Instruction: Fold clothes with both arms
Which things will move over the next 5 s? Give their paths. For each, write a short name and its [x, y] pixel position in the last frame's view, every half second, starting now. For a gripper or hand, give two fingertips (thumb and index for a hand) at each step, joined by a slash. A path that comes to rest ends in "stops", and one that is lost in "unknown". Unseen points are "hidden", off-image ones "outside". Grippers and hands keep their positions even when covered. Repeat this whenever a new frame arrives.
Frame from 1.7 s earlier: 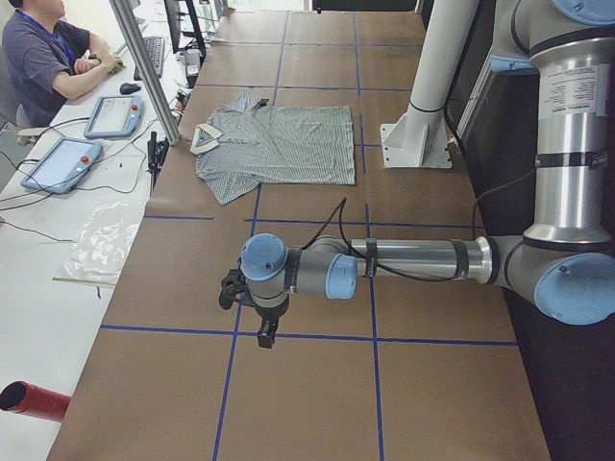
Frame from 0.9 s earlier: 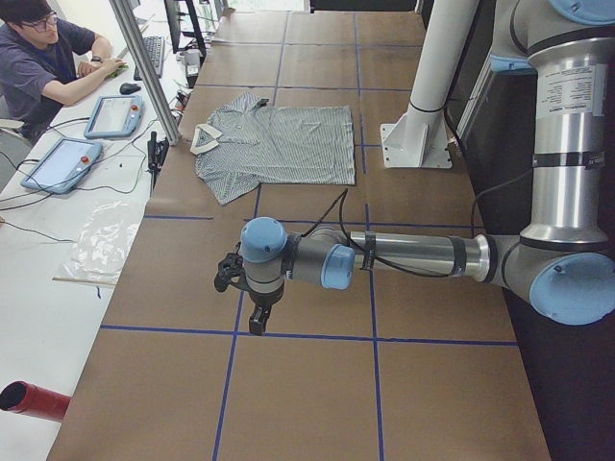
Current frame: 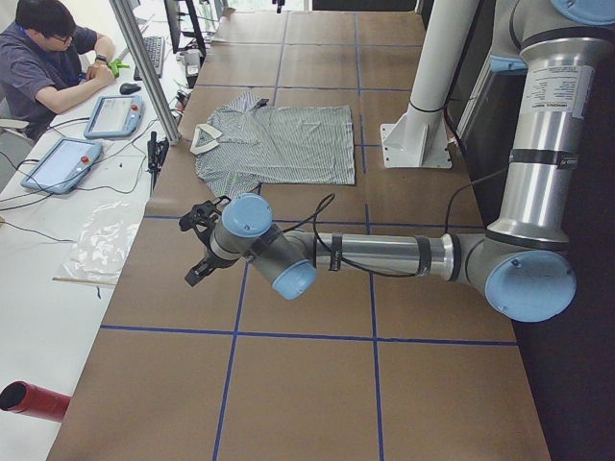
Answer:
human hand on the right: [92, 72]/[90, 79] [96, 70]/[96, 77] [99, 68]/[102, 76] [100, 67]/[104, 75] [98, 66]/[101, 74] [97, 65]/[99, 73] [97, 64]/[102, 72] [100, 64]/[107, 71] stops
robot's right gripper: [279, 15]/[274, 7] [256, 44]/[254, 36] [241, 78]/[243, 71] [244, 94]/[247, 87] [244, 95]/[247, 89] [245, 97]/[247, 91] [245, 97]/[247, 92] [243, 94]/[243, 94] [239, 102]/[239, 102] [240, 115]/[240, 115] [239, 118]/[239, 118]

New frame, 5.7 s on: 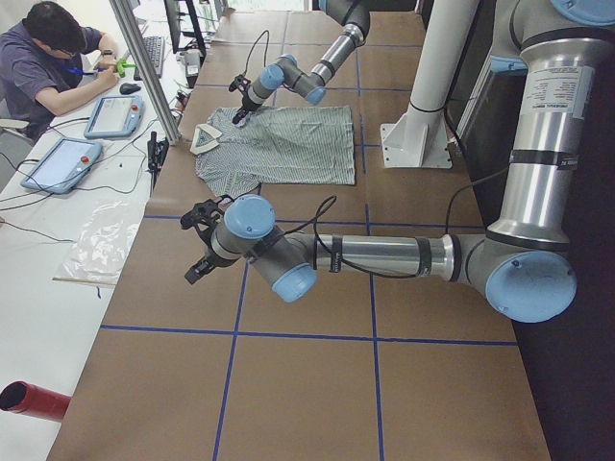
robot's right gripper: [234, 123]/[241, 115] [227, 116]/[234, 105] [227, 104]/[232, 97] [232, 101]/[236, 96] [236, 104]/[240, 98] [241, 105]/[243, 102] [245, 102]/[245, 102] [250, 106]/[250, 106] [254, 111]/[254, 111] [257, 117]/[259, 110] [262, 113]/[264, 103]

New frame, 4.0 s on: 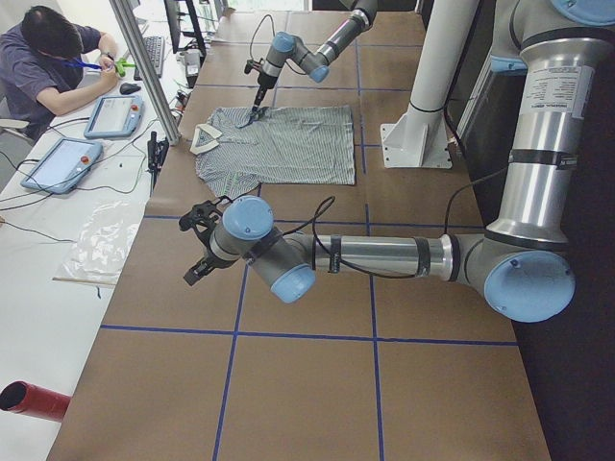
robot's left gripper: [194, 278]/[222, 256] [194, 278]/[222, 256] [194, 277]/[221, 255] [188, 259]/[211, 234] [179, 219]/[198, 196] [197, 206]/[210, 186] [223, 203]/[225, 188] [221, 207]/[222, 195] [223, 207]/[224, 197] stops
robot's right gripper: [254, 111]/[254, 111] [257, 117]/[259, 110] [262, 112]/[264, 102] [253, 76]/[252, 66] [242, 37]/[239, 29] [254, 19]/[249, 12] [257, 19]/[252, 12] stops

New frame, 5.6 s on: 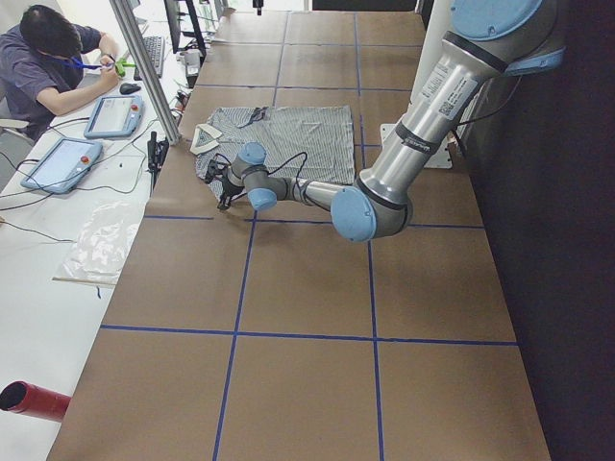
robot's left gripper: [221, 209]/[223, 200] [222, 207]/[224, 200] [223, 198]/[223, 198] [224, 173]/[224, 173] [233, 154]/[233, 154] [236, 151]/[236, 151] [238, 149]/[240, 140] [236, 140]/[244, 125] [245, 148]/[254, 131] [256, 156]/[264, 138] [277, 165]/[285, 146]
robot's right gripper: [259, 18]/[255, 11] [260, 18]/[256, 11] [261, 17]/[257, 11] [261, 17]/[257, 11] [261, 17]/[257, 11] [261, 17]/[257, 10] [260, 17]/[255, 10] [257, 19]/[255, 12] [262, 24]/[262, 17] [277, 37]/[278, 30] [311, 55]/[313, 49]

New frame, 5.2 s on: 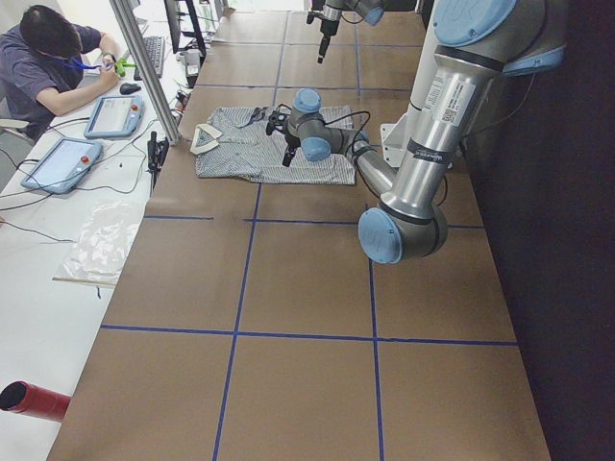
robot's left gripper: [286, 166]/[293, 147] [317, 167]/[319, 152] [336, 174]/[335, 164] [344, 182]/[343, 172] [349, 186]/[348, 176] [350, 185]/[349, 177] [352, 185]/[351, 177] [352, 186]/[351, 178] [352, 185]/[351, 181] [352, 182]/[352, 182] [352, 178]/[352, 178]
robot's right gripper: [319, 64]/[322, 58] [336, 81]/[340, 77] [338, 85]/[342, 81] [336, 88]/[341, 83] [337, 89]/[341, 84] [336, 88]/[341, 83] [336, 88]/[341, 83] [336, 88]/[341, 83] [336, 88]/[341, 83] [336, 89]/[341, 84] [341, 100]/[345, 96]

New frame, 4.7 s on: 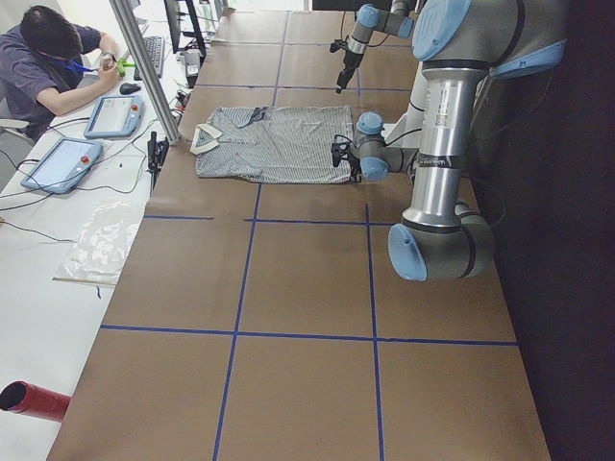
striped polo shirt: [276, 145] [276, 144] [276, 144] [276, 144] [276, 144] [276, 144] [276, 142] [277, 141] [282, 141] [288, 143] [292, 144]
robot's left gripper: [352, 180]/[352, 180] [352, 175]/[352, 175] [351, 169]/[351, 169] [351, 168]/[351, 168] [351, 168]/[351, 168] [351, 168]/[351, 168] [351, 168]/[351, 167] [353, 161]/[353, 160] [375, 118]/[375, 118] [369, 113]/[369, 113] [324, 120]/[324, 120]
robot's right gripper: [338, 93]/[343, 89] [342, 103]/[346, 99] [344, 107]/[348, 102] [344, 109]/[348, 104] [344, 110]/[348, 105] [345, 111]/[349, 106] [347, 109]/[347, 109] [346, 103]/[346, 103] [360, 69]/[360, 69] [358, 56]/[359, 56] [322, 57]/[322, 57]

